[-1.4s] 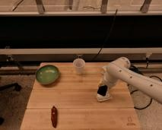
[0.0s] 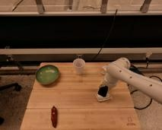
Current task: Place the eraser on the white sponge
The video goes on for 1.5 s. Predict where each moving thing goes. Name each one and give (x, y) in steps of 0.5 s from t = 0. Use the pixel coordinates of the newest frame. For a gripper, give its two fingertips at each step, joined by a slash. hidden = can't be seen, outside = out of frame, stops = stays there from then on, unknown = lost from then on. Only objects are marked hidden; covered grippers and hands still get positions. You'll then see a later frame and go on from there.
black eraser: (103, 91) (104, 92) (105, 92) (107, 90)
robot's right gripper: (107, 91)/(101, 89) (113, 94)/(97, 87) (114, 94)/(98, 87) (116, 94)/(99, 86)

